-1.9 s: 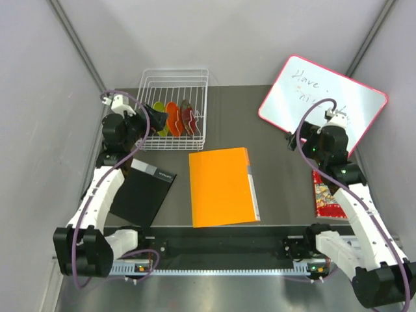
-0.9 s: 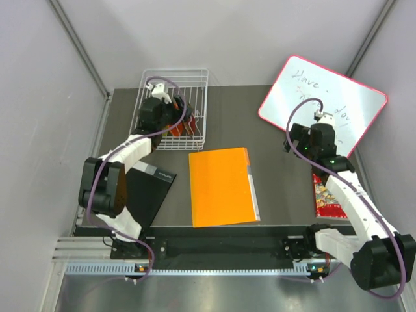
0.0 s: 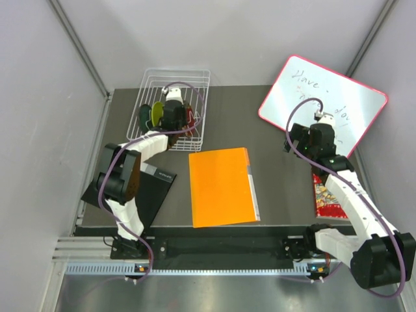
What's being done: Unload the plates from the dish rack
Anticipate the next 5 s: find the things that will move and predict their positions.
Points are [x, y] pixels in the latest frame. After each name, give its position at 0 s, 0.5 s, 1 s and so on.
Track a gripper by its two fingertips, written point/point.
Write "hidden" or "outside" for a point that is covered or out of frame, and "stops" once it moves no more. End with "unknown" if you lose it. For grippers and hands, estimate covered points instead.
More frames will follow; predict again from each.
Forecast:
red floral plate: [187, 118] hidden [198, 106] [215, 121] [238, 141] [260, 148] [275, 162] [276, 167] stops
robot's left gripper: [179, 115]/[181, 115] [179, 113]/[182, 112] [173, 101]/[176, 101] [212, 133]/[214, 133] [229, 135]/[231, 135] [232, 142]/[239, 140] [194, 120]/[215, 121] [175, 123]/[196, 121] [163, 125]/[184, 122] [162, 121]/[175, 119] [168, 119]/[168, 119]
robot's right gripper: [286, 142]/[308, 149] [287, 142]/[310, 148] [279, 145]/[300, 151] [256, 139]/[271, 144] [248, 139]/[255, 141] [263, 146]/[264, 146] [291, 163]/[291, 163] [288, 166]/[291, 169] [295, 163]/[304, 169] [297, 162]/[306, 168] [300, 163]/[310, 169]

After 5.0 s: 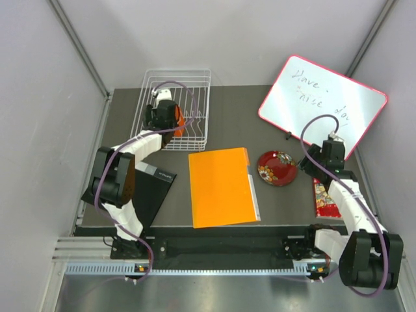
orange plate: [176, 120] hidden [185, 101] [225, 127] [242, 139] [265, 150] [282, 162] [280, 166] stops
robot's left gripper: [168, 119]/[168, 119] [167, 115]/[168, 115] [173, 103]/[174, 103] [219, 131]/[219, 131] [235, 139]/[235, 139] [227, 142]/[239, 143] [186, 124]/[207, 124] [160, 122]/[181, 118] [156, 126]/[175, 121] [151, 126]/[167, 122] [158, 125]/[160, 125]
robot's right gripper: [300, 163]/[310, 169] [306, 151]/[325, 161] [290, 150]/[306, 157] [258, 144]/[270, 148] [255, 143]/[259, 144] [280, 149]/[281, 149] [295, 166]/[295, 166] [286, 166]/[294, 172] [296, 160]/[311, 166] [297, 160]/[312, 167] [295, 163]/[309, 169]

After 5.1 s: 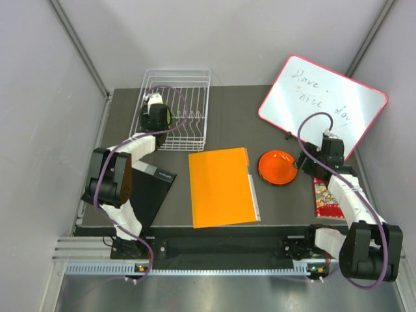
lime green plate: [163, 119] [163, 119] [163, 119] [164, 118] hidden [169, 95] [206, 118] [217, 125] [228, 129] [239, 136] [256, 144]
robot's left gripper: [158, 125]/[159, 125] [158, 125]/[159, 125] [155, 122]/[161, 121] [156, 120]/[157, 119] [154, 110]/[155, 110] [157, 100]/[158, 100] [195, 122]/[196, 122] [206, 126]/[206, 126] [216, 130]/[217, 130] [236, 143]/[236, 143] [233, 142]/[239, 141]
robot's right gripper: [295, 163]/[309, 170] [294, 165]/[308, 171] [291, 167]/[306, 173] [290, 168]/[305, 174] [292, 166]/[306, 173] [291, 158]/[305, 164] [273, 149]/[286, 153] [261, 147]/[273, 150] [258, 143]/[270, 145] [254, 144]/[263, 146] [262, 144]/[262, 144]

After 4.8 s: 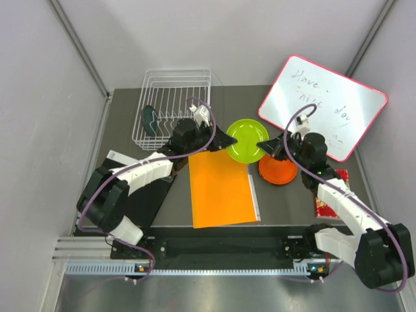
lime green plate: [247, 141] [275, 151] [279, 159] [279, 165] stops
dark teal plate: [150, 120] [150, 120] hidden hidden hidden hidden [151, 120] [153, 121] [151, 114] [185, 117] [237, 144]
robot's left gripper: [236, 141]/[236, 141] [208, 129]/[226, 130] [167, 117]/[189, 114] [147, 118]/[168, 112] [139, 123]/[159, 117] [139, 128]/[156, 121] [144, 124]/[148, 122] [146, 124]/[148, 123] [142, 121]/[144, 120] [175, 118]/[177, 117] [231, 146]/[233, 145]
robot's right gripper: [259, 144]/[259, 144] [287, 155]/[287, 155] [292, 165]/[292, 166] [288, 168]/[298, 173] [293, 163]/[307, 169] [293, 165]/[307, 170] [291, 167]/[305, 172] [291, 166]/[305, 171] [292, 163]/[306, 169] [283, 156]/[297, 161] [260, 151]/[270, 153]

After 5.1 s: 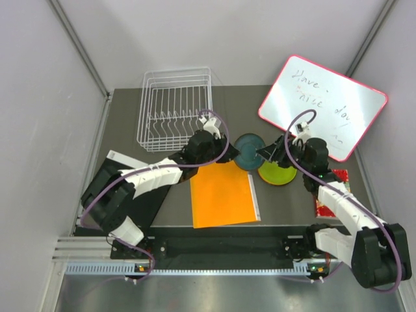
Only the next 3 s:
dark teal plate: [250, 152] [253, 149] [250, 151] [276, 157] [277, 164] [278, 168] [278, 168]
robot's left gripper: [238, 152]/[239, 152] [242, 150]/[243, 150] [238, 153]/[244, 152] [217, 147]/[233, 149] [197, 143]/[216, 145] [198, 144]/[217, 147] [188, 147]/[208, 149]
robot's right gripper: [257, 151]/[267, 154] [257, 151]/[264, 154] [261, 152]/[261, 153] [287, 163]/[288, 164] [288, 167]/[289, 168] [287, 165]/[299, 171] [307, 154]/[322, 160]

